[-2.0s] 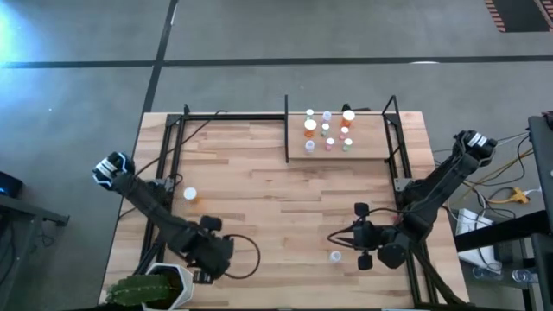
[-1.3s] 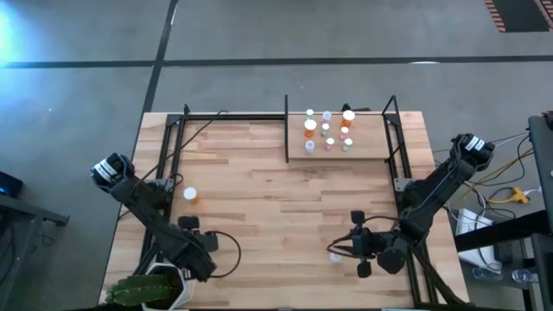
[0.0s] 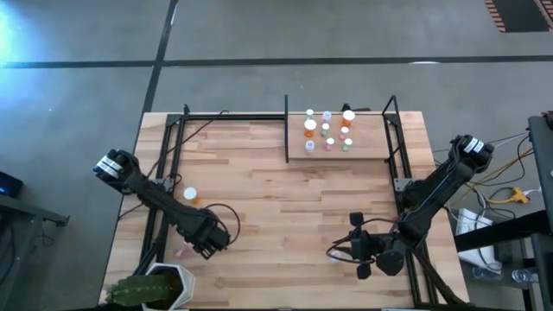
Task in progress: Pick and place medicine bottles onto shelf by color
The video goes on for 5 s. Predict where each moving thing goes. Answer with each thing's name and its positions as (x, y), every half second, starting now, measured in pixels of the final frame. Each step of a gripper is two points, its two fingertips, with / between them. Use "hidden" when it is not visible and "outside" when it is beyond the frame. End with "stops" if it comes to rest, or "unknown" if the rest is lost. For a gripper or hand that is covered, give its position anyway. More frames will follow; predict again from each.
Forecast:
pink medicine bottle: (182, 251) (182, 251) (182, 251) (245, 225) (308, 200) (338, 188) (336, 183) stops
robot's left gripper: (188, 237)/(195, 245) (183, 240)/(192, 249) (183, 246)/(187, 249) (221, 232)/(224, 235) (309, 197)/(309, 201) (339, 185)/(340, 189) (335, 177)/(337, 181) (334, 179)/(335, 182) (333, 177)/(335, 184) (325, 180)/(327, 191) (301, 198)/(301, 211)
robot's right gripper: (334, 247)/(333, 244) (333, 247)/(333, 244) (333, 247)/(333, 244) (339, 241)/(339, 237) (350, 217)/(350, 214) (353, 210)/(353, 207) (352, 210)/(352, 207) (352, 210)/(352, 207) (352, 211)/(352, 207) (348, 204)/(352, 191) (338, 188)/(348, 176)

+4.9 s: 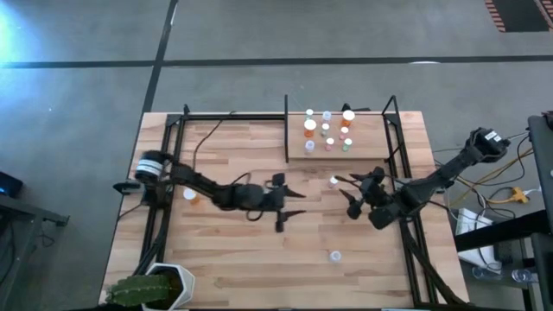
pink medicine bottle: (333, 183) (333, 183) (333, 183) (333, 183) (340, 167) (358, 139) (363, 127) stops
green medicine bottle: (347, 145) (347, 145) (347, 145) (347, 145) (347, 145) (347, 145) (347, 145) hidden hidden hidden (348, 159)
robot's left gripper: (306, 196)/(307, 209) (290, 197)/(290, 210) stops
robot's right gripper: (341, 190)/(350, 176) (334, 188)/(343, 177) (330, 186)/(338, 177) (330, 183)/(334, 179) (332, 176)/(335, 172) (357, 136)/(363, 134) (363, 122)/(368, 120) (357, 123)/(362, 122) (357, 123)/(364, 121) (357, 119)/(369, 117) (361, 124)/(373, 120)

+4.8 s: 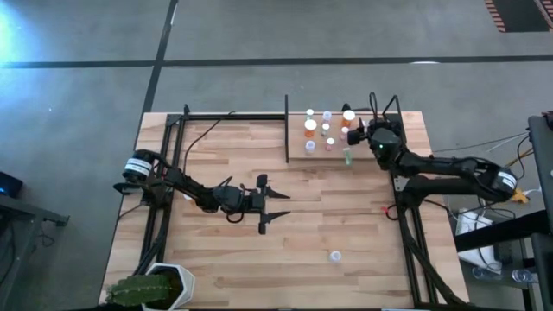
green medicine bottle: (347, 156) (349, 163) (348, 171) (349, 168) (348, 169) (349, 169) (349, 169) (349, 165) (349, 157) (349, 149) (347, 147)
robot's right gripper: (361, 118)/(373, 115) (359, 148)/(368, 142) (348, 172)/(359, 163) (347, 172)/(357, 164) (346, 172)/(356, 164) (346, 170)/(353, 164) (347, 167)/(354, 161) (348, 167)/(352, 164) (341, 161)/(346, 157) (347, 146)/(352, 143) (343, 145)/(349, 141)

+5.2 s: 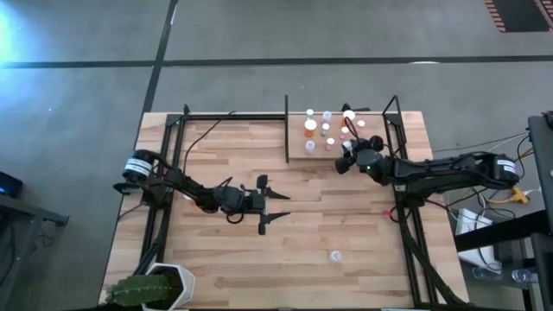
robot's left gripper: (290, 199)/(290, 212) (290, 200)/(290, 213) (284, 218)/(283, 224) (278, 233)/(277, 234) stops
robot's right gripper: (343, 144)/(350, 140) (339, 138)/(350, 131) (338, 170)/(340, 167) (348, 256)/(348, 247) (334, 265)/(336, 246) (333, 257)/(334, 251) (335, 267)/(337, 251) (348, 262)/(359, 250) (342, 262)/(355, 254) (337, 262)/(347, 256) (337, 262)/(343, 258)

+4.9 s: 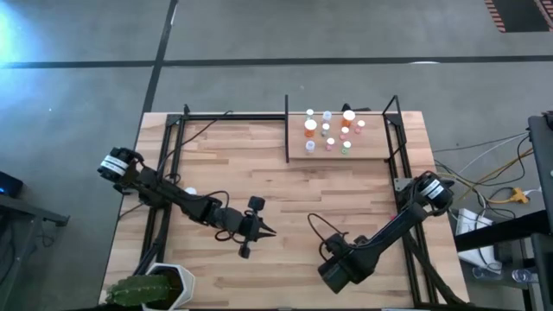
green medicine bottle: (347, 147) (347, 147) (347, 147) (347, 147) (347, 147) hidden hidden hidden (357, 140) stops
purple medicine bottle: hidden hidden (345, 190) (367, 159) (372, 150) (361, 150) (350, 150) (347, 148) (351, 146) stops
robot's right gripper: (338, 262)/(343, 258) (328, 238)/(332, 233) (336, 183)/(342, 179) (362, 152)/(368, 151) (367, 145)/(373, 144) (343, 162)/(348, 158) (308, 167)/(311, 161) (346, 141)/(352, 138) (346, 142)/(353, 139) (347, 138)/(353, 136) (343, 137)/(350, 136)

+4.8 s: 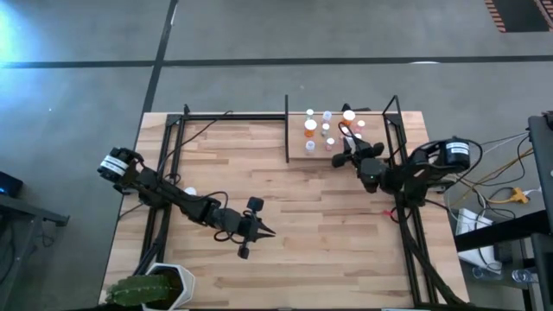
robot's left gripper: (275, 235)/(275, 235) (275, 235)/(275, 235) (275, 235)/(275, 236) (275, 235)/(275, 236) (275, 235)/(275, 235) (275, 235)/(275, 235) (275, 233)/(275, 234) (248, 220)/(248, 221) (205, 201)/(205, 202) (195, 191)/(197, 203) (188, 185)/(190, 200)
robot's right gripper: (345, 137)/(352, 136) (340, 136)/(347, 134) (341, 135)/(348, 133) (340, 136)/(348, 134) (339, 137)/(347, 135) (336, 138)/(350, 134) (341, 139)/(354, 134) (340, 164)/(341, 163) (317, 196)/(318, 196) (306, 205)/(306, 205) (306, 207)/(307, 207)

